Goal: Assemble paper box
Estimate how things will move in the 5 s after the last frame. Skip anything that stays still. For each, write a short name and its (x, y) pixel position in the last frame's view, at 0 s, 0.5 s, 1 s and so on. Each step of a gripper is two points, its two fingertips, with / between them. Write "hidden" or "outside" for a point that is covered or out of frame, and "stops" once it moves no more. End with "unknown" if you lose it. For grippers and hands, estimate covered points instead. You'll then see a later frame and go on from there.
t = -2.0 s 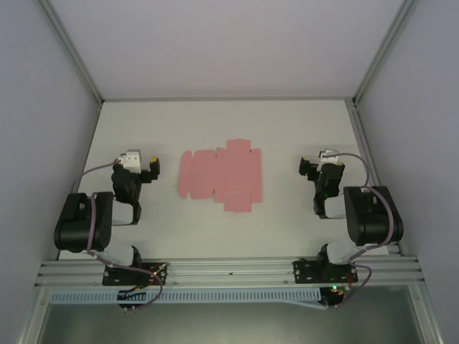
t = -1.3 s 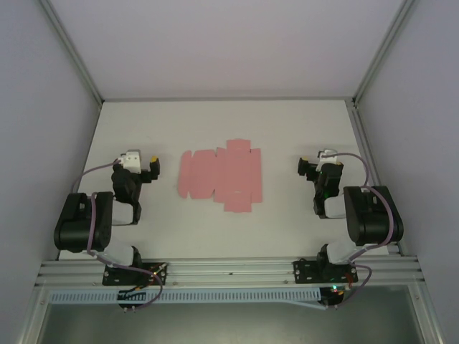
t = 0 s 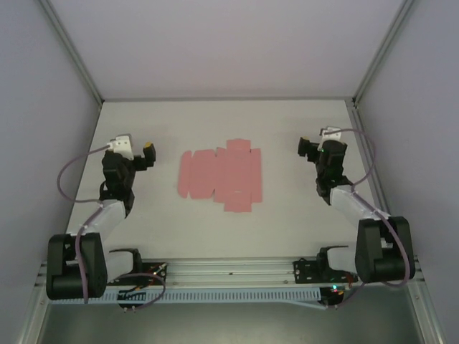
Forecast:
pink paper box: (223, 175) (223, 175) (223, 175) (223, 174) (223, 173) (223, 173) (223, 170) (222, 159) (222, 144) (230, 141) (231, 139)
robot's left gripper: (120, 145)/(146, 142) (153, 156)/(174, 150) (166, 170)/(185, 164) (171, 174)/(190, 168) (179, 177)/(196, 172) (187, 174)/(199, 171) (192, 173)/(192, 173) (192, 158)/(192, 158) (191, 153)/(191, 153) stops
robot's right gripper: (308, 137)/(335, 140) (255, 151)/(280, 151) (237, 169)/(256, 170) (239, 170)/(256, 172) (239, 169)/(255, 171) (239, 169)/(255, 171) (239, 170)/(255, 172) (239, 161)/(258, 162) (260, 152)/(278, 152) (262, 147)/(271, 142) (265, 146)/(269, 143)

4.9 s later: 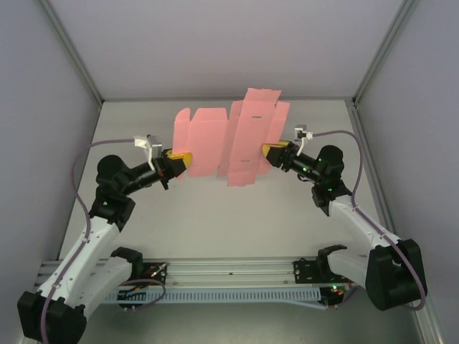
pink paper box: (231, 139) (229, 141) (227, 164) (225, 180) (223, 186) (221, 193) (220, 190) (218, 187) (219, 186) (219, 183) (219, 174)
robot's left gripper: (190, 152)/(190, 152) (188, 149)/(189, 150) (171, 156)/(192, 156) (165, 165)/(188, 162) (159, 146)/(182, 144) (164, 137)/(188, 134) (176, 142)/(200, 144) (181, 142)/(206, 146) (188, 139)/(215, 145) (148, 138)/(175, 135) (174, 152)/(188, 153)
robot's right gripper: (264, 145)/(269, 141) (267, 148)/(267, 148) (263, 176)/(263, 176) (253, 162)/(253, 162) (243, 159)/(243, 158) (237, 162)/(237, 162) (235, 159)/(236, 159) (238, 158)/(239, 158) (241, 158)/(241, 158) (243, 158)/(243, 158) (247, 156)/(247, 156)

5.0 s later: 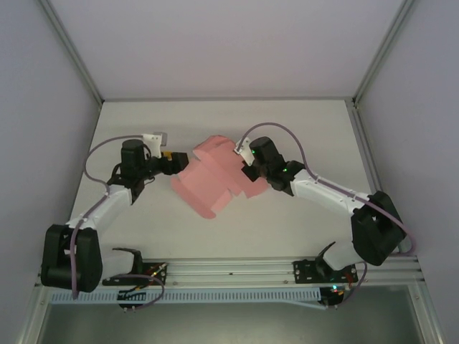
pink paper box: (219, 174) (217, 173) (218, 175) (225, 181) (229, 186) (230, 189) (231, 192) (228, 188) (232, 186) (240, 190) (241, 190)
robot's left gripper: (173, 152)/(188, 153) (189, 148)/(195, 150) (196, 150)/(196, 150) (212, 162)/(212, 162) (211, 165)/(211, 165) (212, 175)/(212, 175) (214, 173)/(214, 173) (215, 170)/(219, 173) (185, 152)/(207, 162) (165, 148)/(188, 148) (196, 158)/(208, 163)
robot's right gripper: (247, 156)/(247, 156) (243, 157)/(243, 157) (248, 156)/(249, 156) (258, 164)/(258, 164) (257, 166)/(257, 166) (254, 166)/(254, 166) (252, 172)/(252, 172) (255, 165)/(255, 165) (253, 158)/(253, 158) (248, 163)/(248, 162) (249, 162)/(249, 162)

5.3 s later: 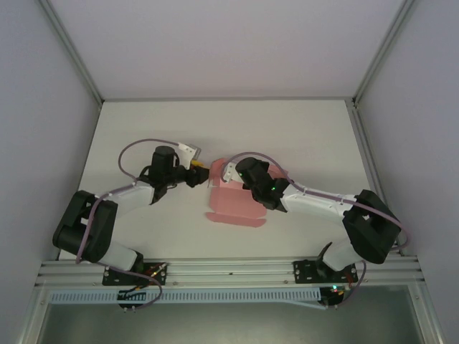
pink paper box: (242, 189) (245, 190) (248, 195) (248, 200) (248, 203) (249, 203) (248, 201) (247, 199) (244, 199) (241, 199) (238, 197)
robot's left gripper: (204, 164)/(211, 168) (217, 172)/(224, 178) (219, 176)/(227, 183) (220, 179)/(228, 187) (225, 182)/(233, 191) (228, 182)/(234, 188) (229, 180)/(231, 182) (227, 174)/(228, 174) stops
robot's right gripper: (251, 161)/(251, 161) (251, 163)/(251, 163) (254, 166)/(254, 166) (254, 169)/(254, 169) (254, 174)/(254, 174) (255, 174)/(255, 174) (257, 175)/(257, 175) (254, 174)/(254, 174) (247, 181)/(254, 170) (251, 161)/(271, 149) (238, 167)/(252, 159)

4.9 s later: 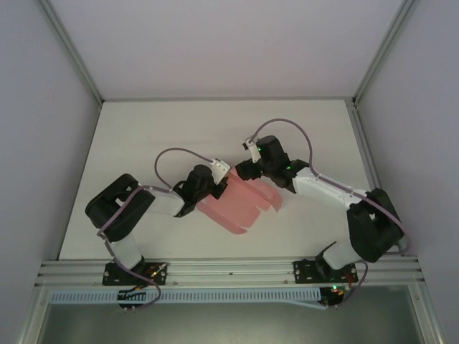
pink paper box: (239, 198) (237, 196) (237, 192) (232, 185) (228, 181) (224, 178) (223, 177) (222, 176) (219, 174) (214, 171) (214, 174)
robot's left gripper: (226, 173)/(226, 173) (224, 170)/(225, 172) (221, 168)/(221, 168) (209, 158)/(209, 158) (200, 153)/(200, 153) (205, 157)/(205, 157) (193, 150)/(193, 150) (196, 153)/(196, 153) (197, 154)/(197, 154) (191, 154)/(191, 154) (193, 156)/(193, 156)
robot's right gripper: (240, 164)/(255, 155) (234, 167)/(246, 161) (234, 165)/(246, 158) (246, 150)/(272, 142) (256, 160)/(282, 154) (242, 156)/(265, 149) (263, 166)/(288, 164) (255, 159)/(280, 158) (241, 159)/(265, 155) (245, 160)/(270, 156) (279, 153)/(306, 156)

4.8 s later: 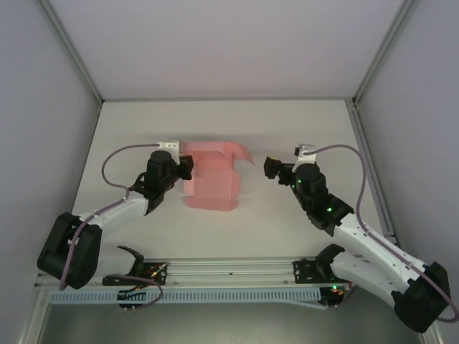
pink paper box: (213, 173) (216, 178) (215, 178) (208, 179) (208, 178) (210, 177) (213, 176) (213, 173) (213, 169) (215, 168) (224, 168)
robot's left gripper: (190, 155)/(190, 155) (196, 158)/(196, 158) (200, 156)/(200, 156) (197, 155)/(197, 155) (193, 156)/(193, 156) (196, 155)/(196, 155) (197, 154)/(197, 154) (197, 156)/(197, 156) (194, 151)/(194, 151) (195, 149)/(195, 149) (199, 150)/(199, 150)
robot's right gripper: (272, 155)/(298, 156) (270, 156)/(296, 157) (247, 161)/(269, 156) (231, 167)/(253, 160) (233, 162)/(257, 156) (247, 163)/(272, 154) (237, 170)/(256, 155) (225, 162)/(241, 151) (232, 144)/(233, 143) (239, 144)/(241, 144) (248, 144)/(251, 144)

